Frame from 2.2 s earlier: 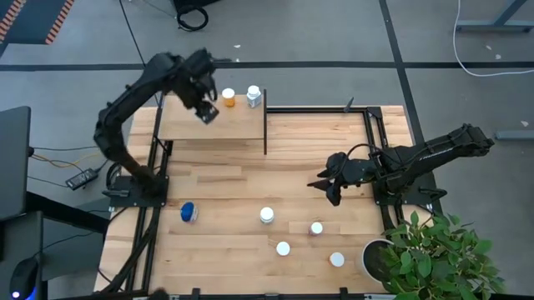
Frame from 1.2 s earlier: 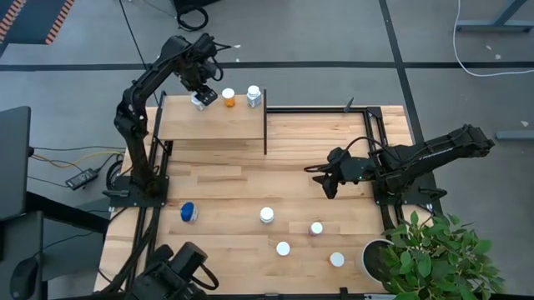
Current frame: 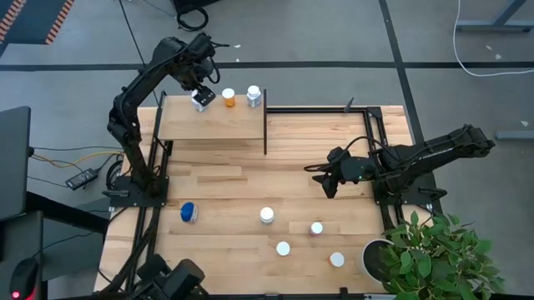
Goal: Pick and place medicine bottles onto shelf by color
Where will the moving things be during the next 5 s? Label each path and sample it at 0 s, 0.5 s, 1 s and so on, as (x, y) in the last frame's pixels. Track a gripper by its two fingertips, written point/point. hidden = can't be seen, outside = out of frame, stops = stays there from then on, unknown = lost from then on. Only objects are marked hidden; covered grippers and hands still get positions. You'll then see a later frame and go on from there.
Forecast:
blue-capped bottle: (189, 212) (189, 212) (189, 212) (189, 212) (189, 212) (189, 212) (190, 212) (194, 215) (186, 191) (188, 156) (182, 125)
robot's left gripper: (191, 87)/(202, 98) (200, 96)/(212, 106) (194, 153)/(205, 159) (175, 195)/(192, 203) (180, 210)/(199, 216) (180, 209)/(199, 215) (182, 209)/(197, 213) (187, 211)/(197, 214) (180, 191)/(190, 195) (181, 151)/(191, 153) (175, 120)/(185, 121)
robot's right gripper: (313, 178)/(318, 170) (313, 179)/(318, 171) (313, 185)/(317, 176) (314, 187)/(318, 178) (315, 190)/(318, 180) (315, 190)/(318, 180) (315, 189)/(318, 180) (314, 188)/(318, 178) stops

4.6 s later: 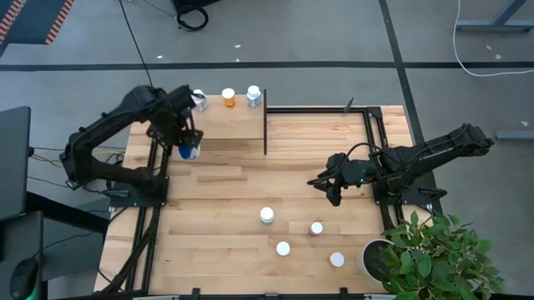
blue-capped bottle: (189, 149) (180, 119) (174, 112) (176, 105) stops
robot's left gripper: (181, 146)/(191, 148) (171, 116)/(181, 118) (167, 110)/(177, 113) (168, 101)/(179, 103) (168, 98)/(179, 98) (168, 99)/(179, 98) (167, 100)/(181, 98) (167, 97)/(180, 96) (188, 93)/(198, 94) (187, 106)/(194, 108) (181, 102)/(185, 103)

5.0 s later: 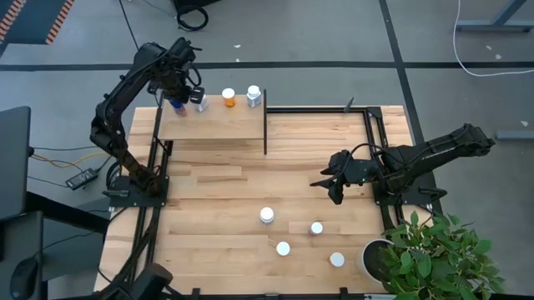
robot's left gripper: (181, 102)/(185, 103) (177, 100)/(180, 101) (174, 99)/(177, 99) (181, 102)/(186, 103) (184, 97)/(197, 101) (192, 99)/(205, 103) (187, 95)/(201, 100) (190, 94)/(204, 98) (191, 96)/(205, 99) (194, 100)/(206, 103) (193, 102)/(205, 104)

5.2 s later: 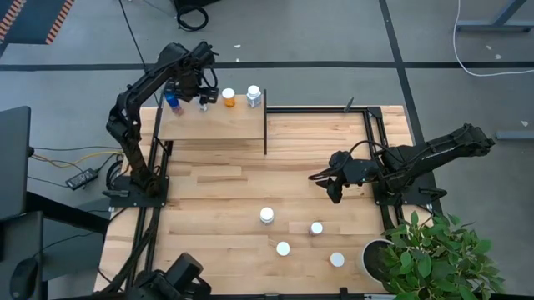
robot's left gripper: (189, 102)/(202, 105) (186, 78)/(200, 80) (168, 82)/(183, 82) (159, 98)/(176, 98) (158, 101)/(181, 101) (162, 101)/(184, 101) (163, 100)/(181, 100) (165, 100)/(179, 100) stops

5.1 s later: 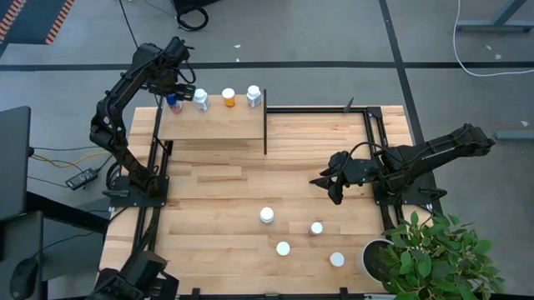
robot's left gripper: (164, 96)/(178, 99) (164, 96)/(178, 100) (177, 83)/(192, 88) (208, 106)/(218, 115) (223, 146)/(228, 157) (206, 170)/(206, 178) stops
robot's right gripper: (316, 184)/(320, 175) (316, 183)/(320, 174) (315, 184)/(319, 175) (304, 196)/(306, 186) (273, 209)/(279, 193) (264, 224)/(272, 208) (263, 219)/(272, 204) (263, 217)/(272, 203) (263, 212)/(269, 203) (255, 177)/(261, 167) (250, 159)/(256, 150)

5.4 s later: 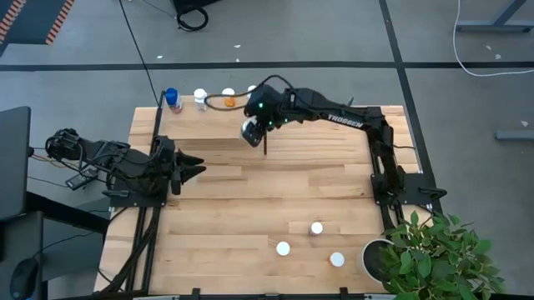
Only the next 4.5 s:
white medicine bottle: (249, 128) (252, 124) (255, 119) stops
robot's left gripper: (204, 161)/(206, 168) (203, 156)/(206, 163) (199, 142)/(204, 148) (199, 143)/(204, 148) (199, 143)/(204, 148) (200, 144)/(204, 149) stops
robot's right gripper: (247, 130)/(254, 122) (253, 119)/(259, 111) (253, 122)/(259, 114) (253, 120)/(260, 111) (253, 120)/(260, 111) (253, 123)/(260, 113) (258, 128)/(265, 118) (255, 119)/(263, 109) (256, 120)/(264, 111) (262, 159)/(270, 149)

